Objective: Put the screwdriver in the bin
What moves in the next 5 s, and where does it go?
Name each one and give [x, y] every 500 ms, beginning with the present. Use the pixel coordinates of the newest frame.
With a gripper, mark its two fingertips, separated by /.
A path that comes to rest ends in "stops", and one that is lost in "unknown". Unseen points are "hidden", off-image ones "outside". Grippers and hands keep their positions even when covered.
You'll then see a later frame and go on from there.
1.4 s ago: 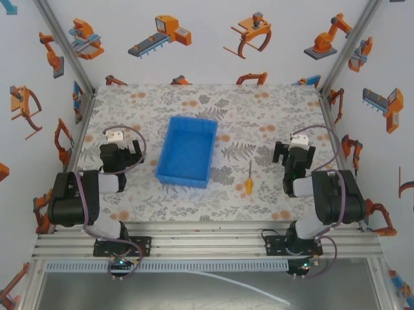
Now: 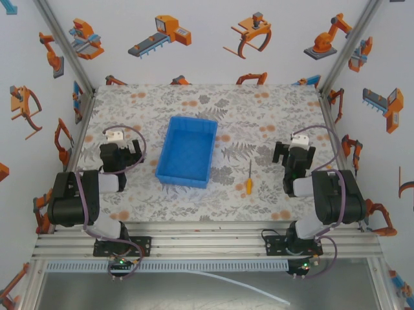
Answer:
orange-handled screwdriver: [250, 179] [250, 179] [250, 179] [250, 179] [250, 179] [250, 179] [251, 179] [250, 171] [226, 156] [193, 146] [188, 156]
left gripper: [142, 162]/[113, 166] [141, 159]/[112, 161] [139, 155]/[112, 156] stops
right gripper: [275, 162]/[306, 168] [276, 157]/[303, 167] [278, 152]/[301, 166] [267, 160]/[290, 171] [249, 175]/[274, 180] [240, 185]/[261, 187] [246, 187]/[256, 188] [247, 181]/[254, 181] [224, 166]/[231, 166] [192, 156]/[199, 156] [188, 164]/[195, 162]

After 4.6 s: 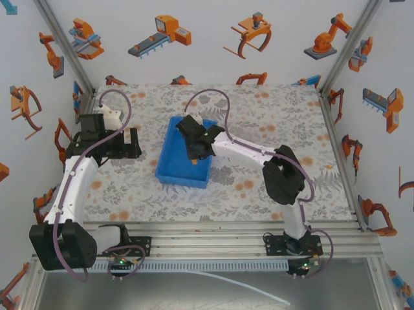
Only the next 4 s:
left gripper: [139, 156]/[111, 157] [139, 156]/[111, 157] [139, 155]/[111, 156] [136, 159]/[107, 163] [139, 162]/[110, 167] [142, 166]/[113, 170] [143, 166]/[114, 170] [141, 163]/[112, 167] [142, 163]/[113, 167]
right gripper: [190, 159]/[197, 158] [187, 165]/[194, 163] [181, 163]/[199, 161] [207, 130]/[239, 129] [245, 154]/[277, 157] [278, 173]/[310, 181] [279, 168]/[310, 177] [275, 163]/[306, 169] [275, 161]/[307, 167]

